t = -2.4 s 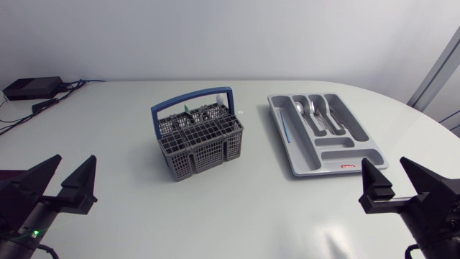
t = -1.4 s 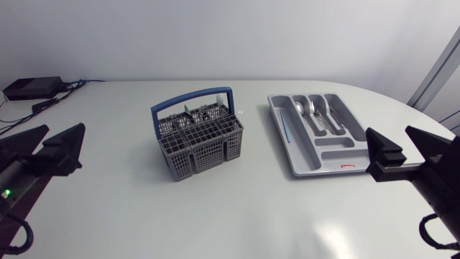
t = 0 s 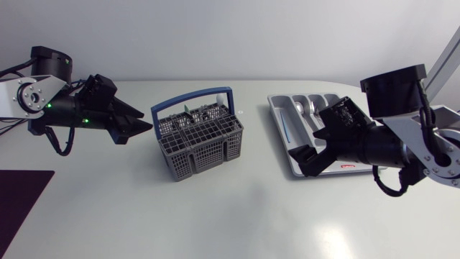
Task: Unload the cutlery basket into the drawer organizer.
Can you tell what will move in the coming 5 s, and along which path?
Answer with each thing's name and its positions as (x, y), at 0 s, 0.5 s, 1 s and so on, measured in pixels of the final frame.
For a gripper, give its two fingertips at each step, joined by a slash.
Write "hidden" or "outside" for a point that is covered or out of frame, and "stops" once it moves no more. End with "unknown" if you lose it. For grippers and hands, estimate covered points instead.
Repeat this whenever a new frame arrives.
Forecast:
grey cutlery basket with blue handle: (200, 137) (203, 141) (206, 144) (215, 164) (215, 164) (216, 159) (212, 154) (217, 156) (218, 155) (224, 151) (229, 146)
white plastic spoon: (221, 110) (219, 112) (217, 114) (204, 127) (204, 127) (199, 126) (180, 128) (179, 135) (180, 136) (184, 138) (189, 140)
robot's left gripper: (146, 120)/(154, 132) (158, 124)/(162, 133) (172, 141)/(174, 148) (193, 166)/(194, 175) (157, 169)/(158, 177) (177, 189)/(177, 198) (188, 195)/(188, 204) (213, 202)/(213, 215) (158, 161)/(161, 173) (156, 160)/(158, 172) (159, 156)/(162, 169)
robot's right gripper: (287, 155)/(314, 137) (289, 162)/(315, 143) (292, 168)/(318, 148) (295, 177)/(321, 156) (259, 163)/(278, 148) (249, 142)/(263, 134) (229, 129)/(243, 121) (262, 130)/(286, 117) (237, 171)/(261, 148) (250, 157)/(271, 137) (266, 149)/(285, 129)

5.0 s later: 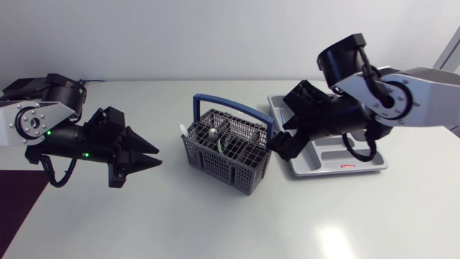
grey cutlery basket with blue handle: (229, 146) (229, 146) (229, 146) (217, 153) (211, 161) (210, 160) (209, 157) stops
white plastic spoon: (189, 140) (189, 140) (189, 140) (176, 154) (169, 171) (170, 175) (170, 170) stops
robot's left gripper: (159, 156)/(162, 169) (169, 128)/(172, 134) (188, 132)/(191, 137) (182, 141)/(184, 145) (166, 169)/(167, 175) (169, 163)/(170, 169) (166, 156)/(168, 164) (134, 138)/(140, 159) (151, 164)/(154, 188) (164, 163)/(167, 188) (162, 162)/(164, 186)
robot's right gripper: (266, 149)/(285, 129) (285, 149)/(295, 140) (276, 152)/(280, 150) (263, 152)/(267, 150) (255, 156)/(259, 153) (255, 151)/(259, 147) (255, 152)/(267, 143) (280, 151)/(304, 133) (262, 177)/(279, 159) (255, 165)/(261, 158) (255, 161)/(264, 153)

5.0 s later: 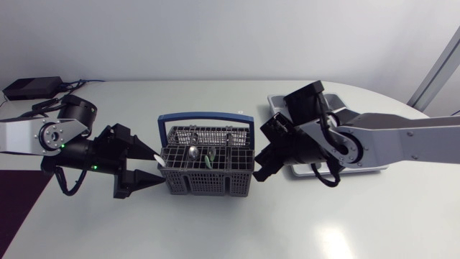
white plastic spoon: (167, 168) (167, 168) (167, 168) (167, 168) (167, 168) (167, 168) (167, 167) (164, 164) (154, 159) (153, 160) (160, 164)
robot's left gripper: (162, 162)/(164, 186) (128, 144)/(132, 184) (157, 156)/(146, 191) (157, 149)/(146, 167) (162, 159)/(157, 166) (163, 165)/(160, 168) (162, 162)/(161, 163) (157, 156)/(156, 158) (145, 155)/(144, 158) (139, 152)/(138, 154) (136, 120)/(135, 123)
robot's right gripper: (255, 161)/(264, 153) (274, 173)/(295, 152) (273, 188)/(292, 163) (272, 191)/(290, 166) (271, 192)/(290, 167) (272, 189)/(291, 165) (272, 192)/(291, 167) (272, 191)/(291, 165) (270, 197)/(290, 168) (273, 204)/(293, 173) (273, 203)/(293, 172)

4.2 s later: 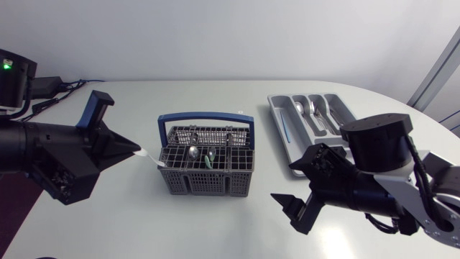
white plastic spoon: (149, 157) (156, 161) (163, 166) (166, 168) stops
robot's left gripper: (141, 154)/(140, 156) (137, 142)/(135, 144) (141, 135)/(139, 140) (156, 151)/(142, 170) (168, 157)/(152, 174) (165, 158)/(160, 163) (162, 159)/(160, 161) (157, 153)/(155, 155) (157, 152)/(150, 160) (162, 151)/(152, 162) (163, 162)/(160, 165)

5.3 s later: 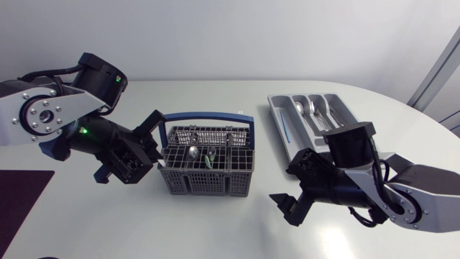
white plastic spoon: (167, 168) (167, 168) (163, 164) (159, 161) (156, 157) (155, 155) (154, 153) (154, 150) (152, 147) (153, 129) (200, 114)
robot's left gripper: (162, 164)/(161, 164) (160, 163)/(160, 164) (156, 158)/(155, 158) (151, 152)/(151, 152) (150, 148)/(150, 148) (152, 146)/(152, 146) (150, 142)/(150, 142) (147, 140)/(147, 140) (146, 137)/(146, 137) (143, 125)/(143, 125) (191, 94)/(191, 94)
robot's right gripper: (269, 199)/(288, 173) (269, 198)/(288, 172) (269, 198)/(288, 172) (269, 197)/(288, 171) (270, 198)/(288, 172) (270, 198)/(288, 172) (269, 197)/(288, 171) (269, 197)/(288, 171) (269, 197)/(288, 171) (270, 196)/(289, 170) (278, 171)/(305, 142)

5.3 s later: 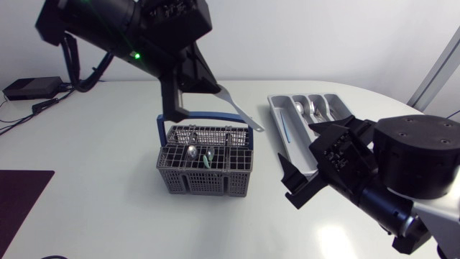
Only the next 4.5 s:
white plastic spoon: (236, 107) (262, 117) (268, 124) (270, 126) (272, 128) (272, 128) (272, 129) (272, 129) (272, 131) (273, 137)
robot's left gripper: (221, 99)/(221, 99) (240, 112)/(240, 112) (248, 120)/(248, 120) (248, 122)/(248, 122) (251, 124)/(251, 124) (252, 125)/(252, 125) (253, 125)/(253, 125) (252, 126)/(252, 126) (252, 126)/(252, 126) (248, 122)/(256, 128)
robot's right gripper: (278, 156)/(310, 126) (270, 141)/(305, 109) (256, 137)/(285, 105) (263, 130)/(280, 110) (264, 128)/(276, 113) (265, 127)/(273, 116) (264, 128)/(268, 122) (265, 128)/(268, 125) (265, 129)/(267, 126) (268, 137)/(270, 134)

